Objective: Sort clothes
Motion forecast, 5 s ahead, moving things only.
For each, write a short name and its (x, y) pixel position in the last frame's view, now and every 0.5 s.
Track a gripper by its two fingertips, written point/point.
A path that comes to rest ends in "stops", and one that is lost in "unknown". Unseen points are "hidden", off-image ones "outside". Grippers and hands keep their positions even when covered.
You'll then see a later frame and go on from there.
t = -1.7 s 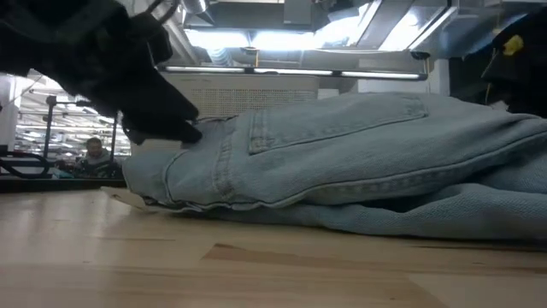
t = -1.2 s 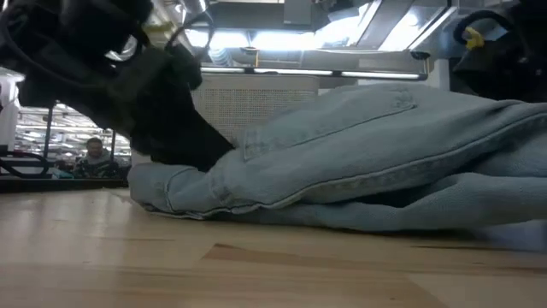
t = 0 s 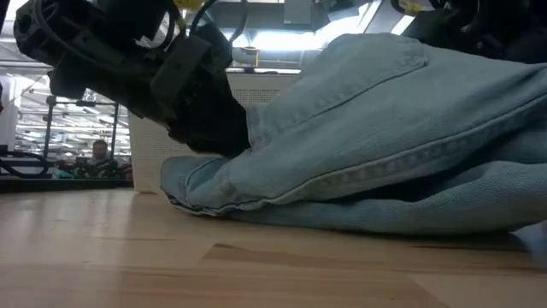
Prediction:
light blue jeans: (380, 147) (357, 150) (337, 153) (336, 156) (336, 155) (334, 154) (313, 154) (291, 148) (267, 156) (255, 121) (279, 106)
robot's left gripper: (269, 150)/(275, 142) (243, 76)/(242, 59) (203, 138)/(205, 142) (201, 139)/(204, 143) (212, 129)/(216, 129) (211, 129)/(216, 130) (215, 126)/(219, 125) (216, 124)/(222, 123) (224, 115)/(230, 111) (204, 48)/(204, 33) (179, 2)/outside
robot's right gripper: (366, 153)/(342, 135) (357, 148)/(337, 131) (347, 140)/(331, 122) (423, 82)/(390, 65) (412, 97)/(379, 57) (378, 109)/(353, 65) (338, 119)/(315, 74) (309, 113)/(289, 69) (291, 133)/(286, 125) (291, 52)/(290, 47) outside

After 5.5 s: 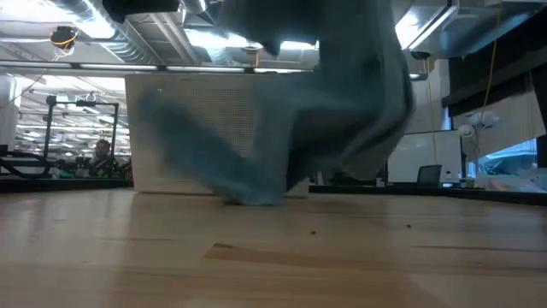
light blue jeans: (303, 90) (289, 106) (290, 104) (292, 119) (291, 135) (291, 141) stops
robot's left gripper: (177, 3)/outside (176, 8)/outside (177, 14)/outside (173, 32)/(172, 18) (173, 31)/(172, 16) (172, 35)/(171, 21) (170, 38)/(170, 24) (172, 38)/(173, 24) (187, 43)/(192, 31) (189, 56)/(193, 47) (200, 114)/(206, 117)
robot's right gripper: outside outside outside outside (235, 68)/(235, 66) (229, 91)/(229, 84) (251, 30)/(254, 19) (307, 11)/(297, 8) (362, 40)/(344, 41) (401, 78)/(389, 71) (404, 133)/(391, 121)

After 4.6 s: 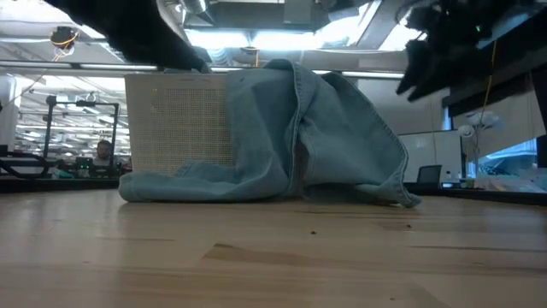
light blue jeans: (291, 141) (291, 141) (282, 141) (276, 141) (270, 141) (267, 141) (260, 141) (248, 140) (243, 140) (234, 140) (222, 133)
robot's left gripper: (192, 64)/(195, 57) (202, 124)/(208, 130) (225, 137)/(235, 146) (242, 130)/(251, 136) (242, 131)/(251, 137) (242, 130)/(251, 137) (244, 126)/(254, 131) (248, 109)/(256, 113) (193, 125)/(201, 138) (244, 110)/(254, 115) (265, 87)/(273, 86)
robot's right gripper: (405, 90)/(394, 81) (400, 138)/(387, 124) (366, 142)/(353, 131) (336, 104)/(325, 104) (326, 100)/(316, 98) (368, 117)/(352, 113) (326, 136)/(316, 129) (290, 116)/(285, 109) (295, 126)/(288, 117) (283, 117)/(278, 107) (275, 92)/(270, 74)

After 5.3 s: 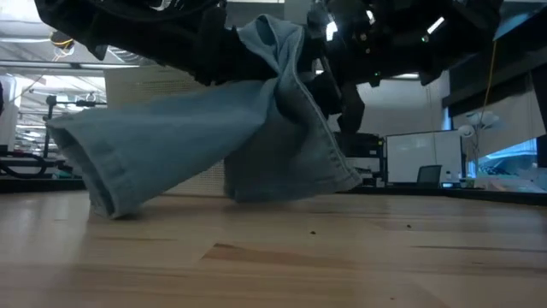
light blue jeans: (218, 130) (219, 115) (234, 104) (238, 70) (238, 41) (238, 43) (214, 94) (208, 108) stops
robot's left gripper: (267, 81)/(276, 78) (275, 60)/(284, 50) (264, 30)/(270, 18) (219, 8)/outside (183, 32)/(184, 18) (179, 41)/(179, 28) (178, 43)/(179, 30) (177, 44)/(178, 31) (174, 49)/(176, 36) (174, 42)/(173, 30) outside
robot's right gripper: (267, 83)/(261, 55) (250, 45)/(248, 30) (257, 15)/(256, 11) outside outside outside (243, 96)/(244, 94) (244, 100)/(246, 93) (264, 39)/(264, 33) (322, 20)/(317, 17) (385, 14)/(378, 14)

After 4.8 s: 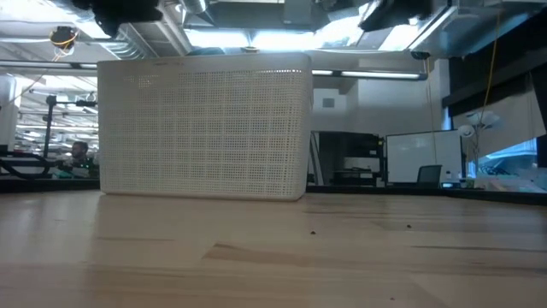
robot's left gripper: (162, 15)/(159, 4) (142, 7)/(138, 2) (131, 39)/(130, 39) (140, 58)/(140, 58) (150, 65)/(150, 65) (139, 62)/(139, 62) (142, 65)/(142, 65) stops
robot's right gripper: (360, 18)/(356, 15) (407, 21)/(399, 21) (414, 57)/(413, 56) (410, 88)/(410, 88) (412, 83)/(412, 82) (414, 81)/(413, 81) (414, 91)/(413, 90) stops

